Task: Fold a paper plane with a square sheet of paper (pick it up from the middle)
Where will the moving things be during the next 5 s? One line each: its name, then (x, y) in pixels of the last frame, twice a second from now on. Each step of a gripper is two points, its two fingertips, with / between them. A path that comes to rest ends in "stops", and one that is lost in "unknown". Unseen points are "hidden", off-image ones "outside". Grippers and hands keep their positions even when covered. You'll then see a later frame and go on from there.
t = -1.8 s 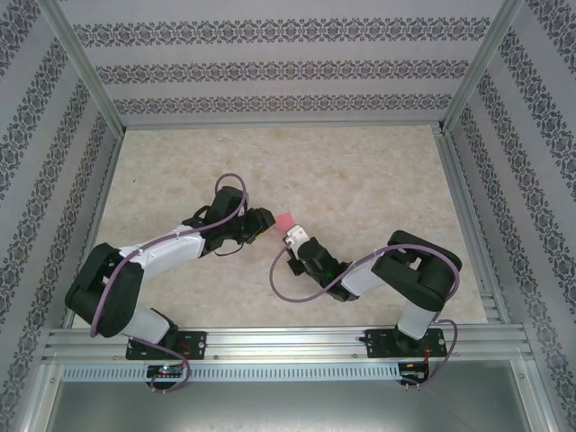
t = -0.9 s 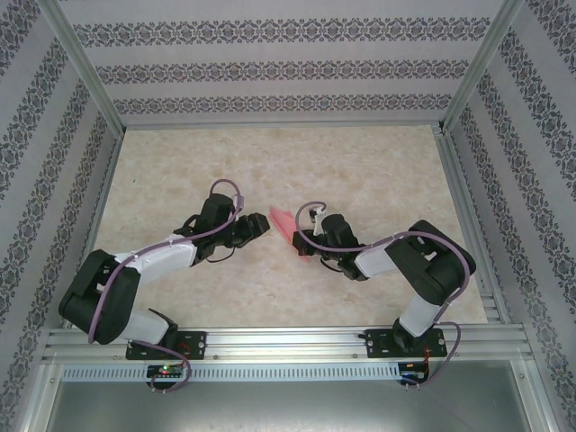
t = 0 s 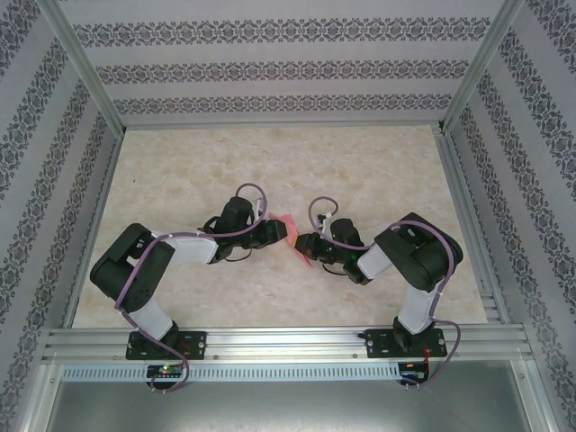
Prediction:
robot's left gripper: (279, 236)/(288, 232) (284, 235)/(291, 232) (285, 235)/(292, 233) (287, 236)/(292, 234) (287, 235)/(292, 233) (288, 234)/(291, 232) (289, 233)/(292, 232) (289, 233)/(292, 232) (289, 233)/(292, 232) (289, 230)/(296, 228) (289, 235)/(295, 233)
robot's right gripper: (292, 243)/(293, 243) (295, 241)/(295, 241) (295, 242)/(295, 242) (294, 243)/(294, 243) (293, 242)/(293, 243) (295, 241)/(299, 244) (294, 248)/(301, 247) (296, 252)/(303, 250) (298, 250)/(300, 249) (301, 248)/(301, 248) (294, 247)/(294, 247)

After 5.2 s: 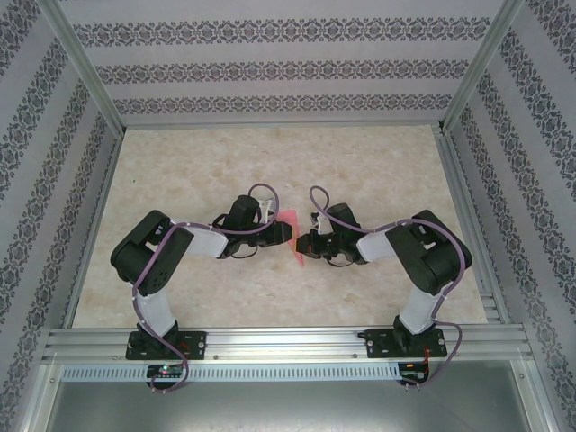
robot's right gripper: (293, 249)/(293, 249) (294, 248)/(294, 248) (295, 248)/(295, 248) (294, 248)/(294, 248) (294, 248)/(296, 250) (298, 252)/(298, 252) (298, 252)/(298, 252) (297, 251)/(299, 252) (298, 259)/(300, 259) (301, 251)/(303, 251) (295, 255)/(295, 255)

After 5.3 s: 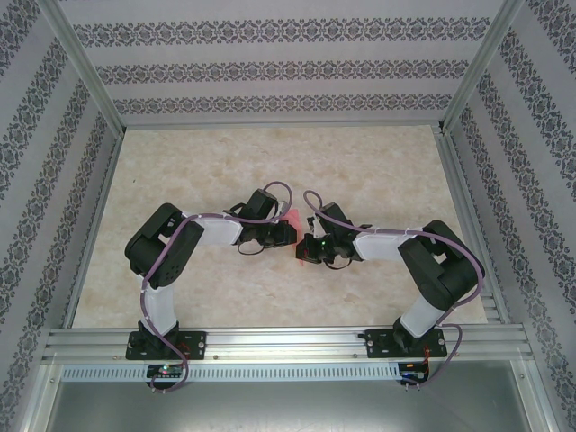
robot's left gripper: (292, 241)/(296, 241) (292, 242)/(296, 241) (292, 242)/(296, 241) (292, 242)/(296, 241) (293, 238)/(297, 237) (293, 234)/(297, 234) (291, 237)/(295, 236) (292, 236)/(296, 236) (292, 236)/(296, 236) (291, 221)/(296, 222) (284, 228)/(288, 229)
robot's right gripper: (296, 257)/(296, 257) (297, 260)/(297, 261) (303, 271)/(304, 271) (296, 255)/(296, 255) (298, 260)/(298, 260) (303, 268)/(303, 268) (304, 269)/(304, 269) (305, 267)/(305, 267) (298, 258)/(298, 258) stops

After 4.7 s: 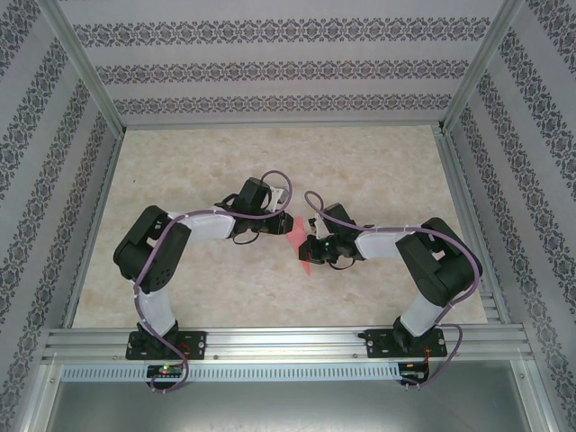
robot's left gripper: (288, 225)/(292, 225) (284, 228)/(288, 228) (284, 223)/(288, 224) (275, 212)/(280, 212) (292, 236)/(295, 235) (300, 247)/(302, 247) (291, 233)/(293, 233) (276, 216)/(278, 216) (258, 205)/(268, 203) (284, 239)/(307, 241) (291, 241)/(310, 245)
robot's right gripper: (298, 259)/(298, 259) (298, 259)/(298, 259) (299, 259)/(299, 259) (302, 260)/(302, 260) (303, 262)/(303, 262) (303, 262)/(303, 262) (304, 264)/(304, 264) (305, 263)/(305, 263) (307, 230)/(321, 235) (345, 235)/(369, 251) (354, 239)/(379, 257)

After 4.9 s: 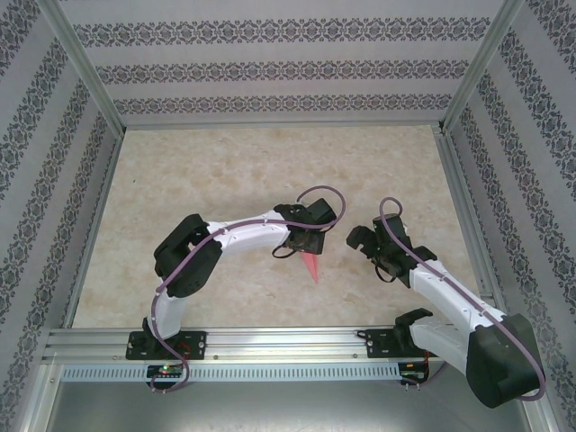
pink folded paper plane: (304, 244) (304, 244) (306, 240) (312, 227) (311, 237) (307, 240) (303, 242) stops
robot's left gripper: (291, 241)/(313, 244) (291, 240)/(302, 241) (296, 241)/(296, 241) (298, 217)/(298, 217) (299, 230)/(300, 230) (290, 237)/(290, 237) (286, 239)/(286, 239) stops
robot's right gripper: (354, 238)/(378, 256) (355, 239)/(379, 257) (354, 240)/(378, 257) (348, 233)/(371, 250) (332, 235)/(346, 243) (302, 231)/(311, 235) (302, 235)/(316, 240) (299, 238)/(314, 244) (297, 247)/(311, 251) (296, 255)/(308, 257) (295, 257)/(306, 259)

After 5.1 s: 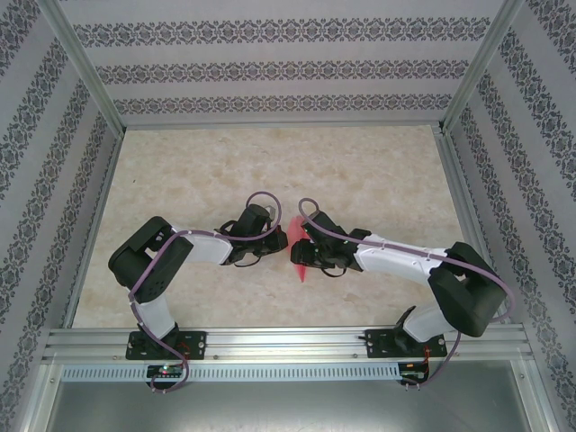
pink folded paper plane: (300, 243) (300, 244) (300, 245) (301, 246) (301, 247) (301, 247) (301, 246) (301, 242) (301, 233) (303, 211) (303, 208)
robot's left gripper: (286, 242)/(286, 241) (286, 242)/(286, 242) (286, 242)/(287, 242) (287, 243)/(287, 243) (287, 243)/(287, 242) (287, 243)/(287, 242) (269, 232)/(280, 227) (232, 237)/(252, 226) (217, 240)/(243, 226) (214, 243)/(241, 230) (215, 245)/(242, 232)
robot's right gripper: (294, 257)/(306, 259) (295, 260)/(305, 262) (295, 261)/(305, 263) (294, 256)/(305, 258) (300, 258)/(306, 258) (300, 254)/(305, 254) (304, 253)/(305, 254) (301, 251)/(305, 251) (302, 246)/(303, 246) (304, 216)/(305, 216) (303, 220)/(307, 220)

